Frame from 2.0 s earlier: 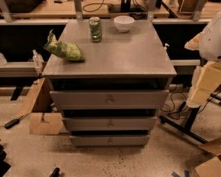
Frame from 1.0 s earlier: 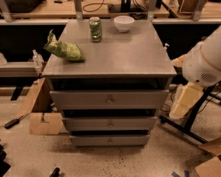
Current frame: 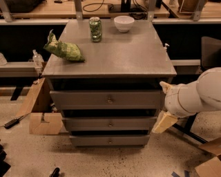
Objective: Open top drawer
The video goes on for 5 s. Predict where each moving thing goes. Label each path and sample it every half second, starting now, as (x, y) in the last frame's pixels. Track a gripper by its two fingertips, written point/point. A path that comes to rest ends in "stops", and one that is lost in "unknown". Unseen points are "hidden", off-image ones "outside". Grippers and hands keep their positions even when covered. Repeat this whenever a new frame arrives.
robot gripper with yellow fingers: (160, 83)/(154, 132) (161, 80)/(154, 129) (157, 81)/(152, 129) (155, 83)/(154, 130) (154, 83)/(156, 128) (150, 83)/(154, 125) (145, 83)/(152, 123) (144, 84)/(152, 122) (145, 85)/(154, 122) (148, 85)/(155, 121) (148, 87)/(152, 117)

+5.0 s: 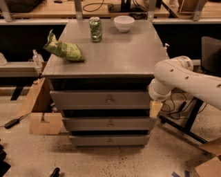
gray top drawer: (109, 96) (109, 99) (109, 101) (109, 102) (109, 104) (109, 108) (109, 111) stops
robot gripper with yellow fingers: (148, 87)/(152, 117) (150, 97)/(152, 111) (151, 101)/(152, 111) (151, 103)/(152, 113) (152, 106)/(153, 116) (156, 113)/(157, 121) (161, 119)/(162, 129) (160, 119)/(162, 129) (160, 119)/(162, 129) (160, 115)/(162, 133) (161, 102)/(164, 147)

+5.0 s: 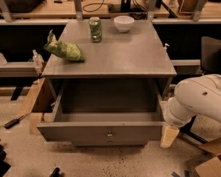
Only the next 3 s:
gray top drawer: (109, 111) (109, 111) (109, 111) (109, 114) (109, 118) (109, 119) (109, 120)
robot gripper with yellow fingers: (161, 102)/(164, 147) (157, 104)/(160, 145) (151, 117)/(153, 142) (153, 126)/(154, 144) (155, 138)/(156, 148) (155, 139)/(156, 150) (155, 134)/(156, 156)

